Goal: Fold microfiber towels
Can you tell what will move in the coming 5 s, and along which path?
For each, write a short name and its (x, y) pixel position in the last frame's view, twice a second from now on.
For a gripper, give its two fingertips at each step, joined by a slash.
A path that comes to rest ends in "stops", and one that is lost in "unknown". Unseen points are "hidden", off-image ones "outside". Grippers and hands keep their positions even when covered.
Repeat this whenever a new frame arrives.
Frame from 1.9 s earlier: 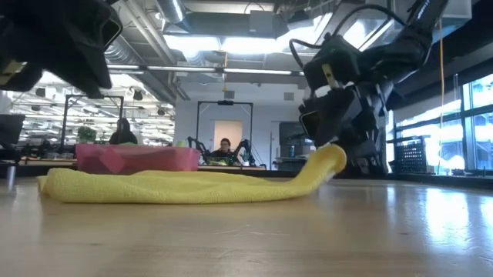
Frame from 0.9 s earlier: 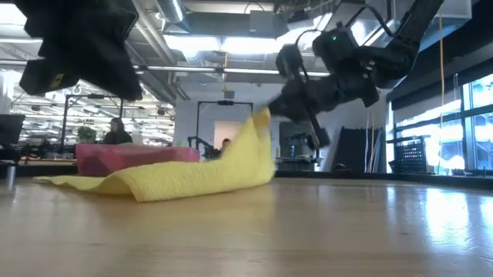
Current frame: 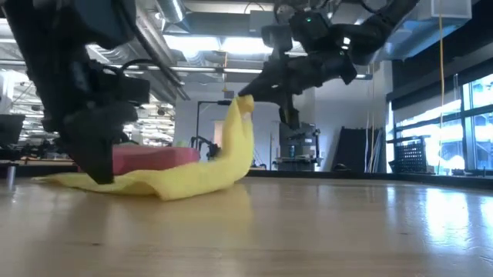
yellow microfiber towel: (189, 165) (189, 159) (204, 143) (225, 107) (226, 74) (250, 68) (250, 65) (250, 63) (244, 72) (244, 70) (246, 74)
robot's left gripper: (107, 184)/(110, 185) (23, 161)/(25, 165) (73, 120)/(76, 121) (178, 9)/(181, 8) outside outside outside outside outside (227, 11)/(243, 6) (217, 18)/(233, 14)
robot's right gripper: (237, 95)/(238, 99) (270, 125)/(270, 127) (253, 58)/(254, 59) (230, 2)/(230, 3) outside outside outside outside outside stops

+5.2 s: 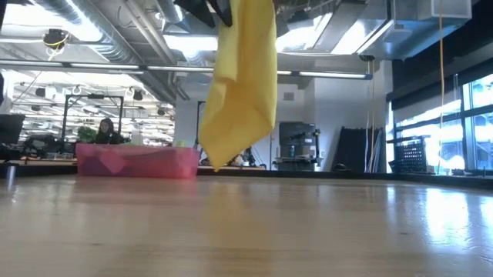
yellow microfiber towel: (242, 75) (254, 81) (240, 83) (236, 85) (293, 88) (254, 104) (236, 110) (222, 122) (215, 156) (210, 183) (210, 183)
robot's left gripper: (215, 26)/(230, 24) (231, 28)/(247, 22) (226, 40)/(241, 36) (205, 31)/(207, 31) (200, 28)/(200, 28) (199, 38)/(199, 38) (196, 19)/(196, 19) (186, 17)/(186, 17) (175, 42)/(175, 42) (171, 119)/(174, 118) (167, 161)/(176, 152)
robot's right gripper: outside outside outside outside outside (253, 0)/(253, 1) outside outside outside/(264, 26) (324, 90)/(320, 104) (349, 104)/(344, 119)

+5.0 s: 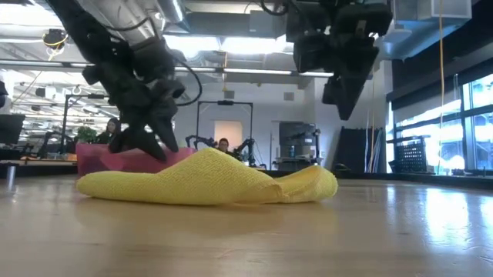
yellow microfiber towel: (210, 183) (210, 183) (209, 183) (208, 182) (209, 149) (203, 138) (199, 122) (196, 101) (179, 96) (170, 107) (158, 105)
robot's left gripper: (168, 159)/(177, 150) (169, 184)/(176, 177) (182, 185)/(187, 177) (192, 170)/(192, 169) (209, 94)/(209, 94) (197, 24)/(197, 24) outside outside outside outside outside
robot's right gripper: (350, 104)/(344, 119) (337, 99)/(338, 114) (330, 92)/(334, 108) (333, 91)/(336, 108) (311, 95)/(311, 108) (238, 12)/(237, 28) outside/(217, 17) outside outside outside outside

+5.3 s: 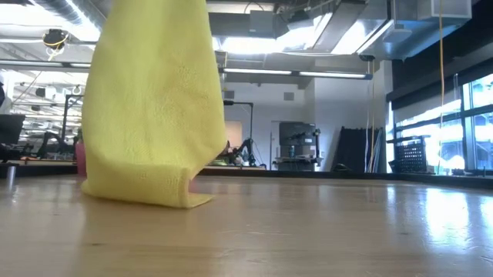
yellow microfiber towel: (153, 103) (139, 108) (129, 111) (129, 110) (153, 97) (161, 96) (168, 97) (177, 99) (223, 99) (216, 105) (214, 105)

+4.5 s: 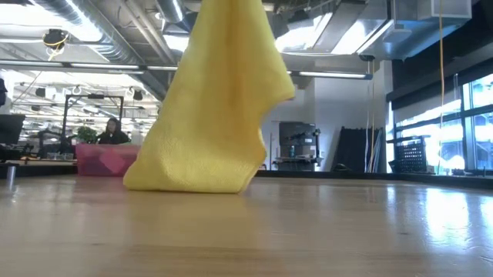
yellow microfiber towel: (216, 105) (214, 105) (215, 107) (215, 109) (214, 111) (218, 109) (222, 107) (227, 106) (228, 78) (198, 43) (178, 55)

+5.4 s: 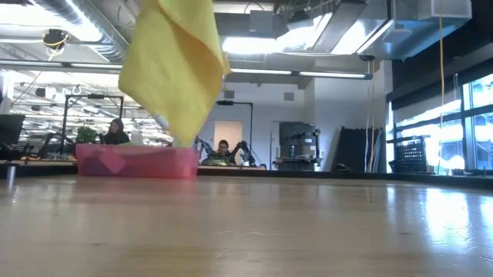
yellow microfiber towel: (174, 52) (175, 53) (181, 57) (191, 75) (216, 75) (224, 78) (228, 84) (235, 92) (256, 115) (281, 145) (281, 145)
robot's left gripper: outside outside outside outside outside outside (194, 5)/(194, 5) (207, 5)/(207, 5) (175, 72)/(181, 67) (107, 128)/(115, 118) (148, 26)/outside
robot's right gripper: outside outside outside (261, 32)/(261, 32) (268, 11)/(268, 11) outside (292, 34)/(292, 34) (289, 1)/(289, 1) (343, 29)/(343, 30) (373, 56)/(372, 57) (373, 52)/(372, 53)

